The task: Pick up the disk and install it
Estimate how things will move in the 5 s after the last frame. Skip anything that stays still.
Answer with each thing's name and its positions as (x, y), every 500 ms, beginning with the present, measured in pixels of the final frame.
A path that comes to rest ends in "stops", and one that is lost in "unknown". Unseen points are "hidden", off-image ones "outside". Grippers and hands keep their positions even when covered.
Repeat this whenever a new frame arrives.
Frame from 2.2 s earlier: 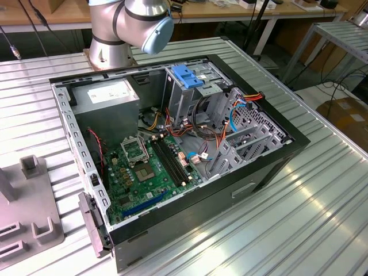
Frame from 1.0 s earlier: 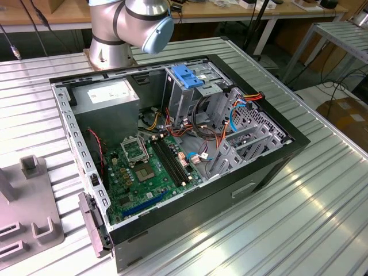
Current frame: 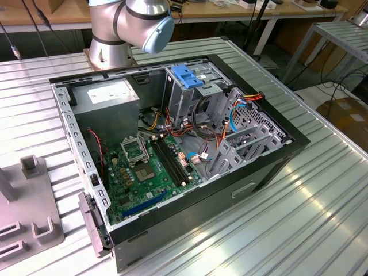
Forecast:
hard disk in blue caddy: hidden hidden hidden (2, 89) (3, 83) (5, 77) (7, 70) (8, 64) (9, 58) (10, 54) (12, 51)

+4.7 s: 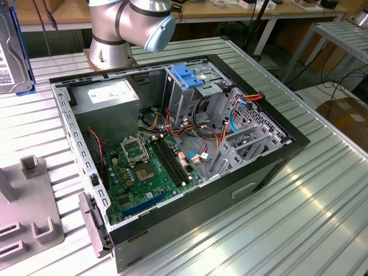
hard disk in blue caddy: (11, 52) (12, 50) (13, 49) (14, 48) (15, 47) (18, 45) (21, 44) (21, 45) (14, 51) (9, 54) (10, 54)

